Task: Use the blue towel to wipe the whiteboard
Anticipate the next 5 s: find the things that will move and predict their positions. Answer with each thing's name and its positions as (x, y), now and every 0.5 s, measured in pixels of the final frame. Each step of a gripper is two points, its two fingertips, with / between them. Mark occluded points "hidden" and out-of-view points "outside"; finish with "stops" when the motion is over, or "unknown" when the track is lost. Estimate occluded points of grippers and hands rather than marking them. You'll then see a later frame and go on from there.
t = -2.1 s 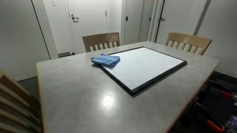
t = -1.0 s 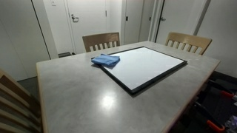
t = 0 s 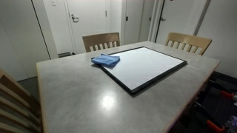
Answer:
gripper: outside (148, 7)/(142, 5) (143, 12)/(137, 10) (139, 15)/(133, 16) (126, 26)/(121, 30) (118, 31)/(112, 35) (114, 34)/(109, 40) (108, 46)/(103, 54) (105, 51)/(99, 59) (104, 54)/(98, 63) (104, 57)/(99, 66)

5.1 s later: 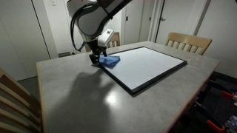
blue towel: (106, 60) (106, 60) (106, 60) (107, 60) (107, 59) (104, 57) (94, 52) (84, 50) (77, 50) (87, 55) (93, 59)
gripper: (105, 57)/(100, 66) (107, 55)/(103, 64) (107, 56)/(103, 65) (107, 59)/(105, 64) (106, 61)/(106, 61) (101, 58)/(101, 58) (96, 45)/(96, 46) (84, 39)/(83, 39) (77, 43)/(76, 43) (87, 49)/(87, 49) (101, 54)/(100, 54)

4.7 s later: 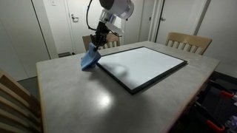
blue towel: (91, 58) (96, 59) (101, 61) (105, 61) (108, 60) (111, 60) (115, 59) (118, 57) (123, 55) (127, 55) (131, 55)
gripper: (95, 51)/(95, 51) (103, 55)/(103, 55) (110, 57)/(110, 57) (112, 58)/(112, 58) (116, 57)/(115, 57) (118, 57)/(117, 57) (121, 56)/(121, 56) (124, 55)/(124, 56) (128, 51)/(128, 51) (132, 51)/(132, 51) (137, 53)/(136, 54)

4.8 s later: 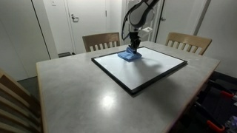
blue towel: (130, 55) (134, 55) (139, 54) (143, 53) (148, 53) (149, 51) (150, 50) (151, 49) (154, 45) (158, 42) (162, 44)
gripper: (135, 53)/(135, 53) (140, 53)/(139, 54) (145, 52)/(145, 52) (150, 50)/(150, 50) (153, 51)/(153, 51) (154, 50)/(154, 50) (154, 49)/(154, 49) (156, 47)/(156, 47) (157, 41)/(157, 41) (162, 33)/(162, 33) (164, 38)/(164, 38)

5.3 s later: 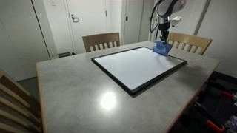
blue towel: (162, 48) (162, 51) (159, 53) (156, 54) (153, 55) (147, 56) (144, 57) (141, 58) (136, 59) (131, 59) (125, 60)
gripper: (165, 44)/(165, 44) (164, 49)/(163, 49) (160, 52)/(160, 52) (157, 56)/(157, 57) (151, 57)/(151, 57) (145, 58)/(145, 58) (142, 59)/(141, 59) (138, 60)/(138, 60) (133, 61)/(133, 61) (127, 61)/(127, 61) (121, 62)/(121, 62)

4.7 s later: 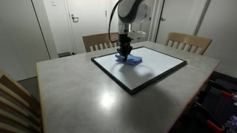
blue towel: (129, 59) (123, 61) (118, 62) (112, 63) (103, 65) (90, 66) (85, 70) (96, 76) (115, 80) (123, 77) (120, 75)
gripper: (125, 61)/(125, 61) (119, 62)/(119, 62) (114, 64)/(113, 64) (109, 65)/(108, 65) (102, 66)/(101, 66) (90, 63)/(89, 63) (83, 61)/(83, 61) (95, 69)/(94, 69) (122, 75)/(121, 76) (131, 72)/(131, 72) (126, 66)/(126, 66)

